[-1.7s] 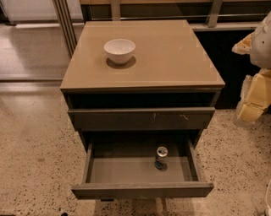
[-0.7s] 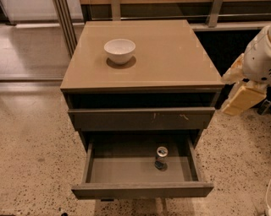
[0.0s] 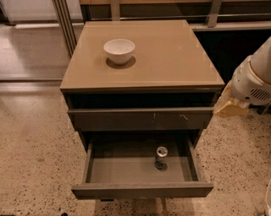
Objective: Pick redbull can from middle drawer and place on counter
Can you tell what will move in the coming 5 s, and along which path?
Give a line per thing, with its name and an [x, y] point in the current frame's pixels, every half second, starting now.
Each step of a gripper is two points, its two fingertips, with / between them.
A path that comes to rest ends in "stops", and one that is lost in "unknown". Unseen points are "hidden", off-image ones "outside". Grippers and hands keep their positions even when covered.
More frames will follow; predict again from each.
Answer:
robot gripper: [214, 107]/[214, 114] [212, 116]/[212, 121] [207, 138]/[208, 141] [199, 149]/[199, 152] [196, 153]/[197, 156] [195, 153]/[195, 157] [188, 153]/[188, 156] [182, 156]/[183, 159] [180, 157]/[180, 160] [176, 157]/[177, 160] [177, 150]/[174, 166]

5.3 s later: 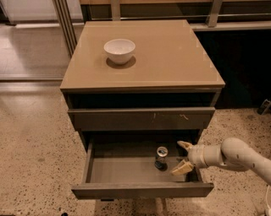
redbull can: [161, 158] [161, 158] [161, 158] [161, 158] [162, 158] [165, 156] [171, 151] [172, 141] [174, 132] [177, 120] [179, 106]
robot gripper: [178, 142]/[171, 173] [172, 142]/[165, 171] [166, 143]/[160, 170] [162, 144]/[156, 168] [160, 148]/[157, 164] [161, 148]/[159, 160] [167, 143]/[165, 154] [169, 131]/[166, 143] [170, 123]/[168, 135] [172, 110]/[170, 123] [174, 96]/[171, 111]

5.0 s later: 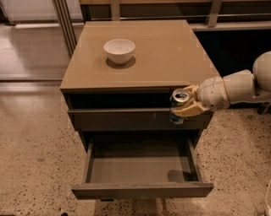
redbull can: [179, 106] [183, 95] [199, 60] [199, 58] [201, 55] [199, 54] [195, 54] [191, 53] [188, 54] stops
robot gripper: [174, 96]/[171, 111] [178, 84]/[175, 98] [194, 46]/[189, 62] [194, 44]/[189, 60] [196, 42]/[192, 57] [195, 42]/[191, 55] [191, 43]/[187, 54] [187, 42]/[184, 54] [185, 43]/[182, 54] stops

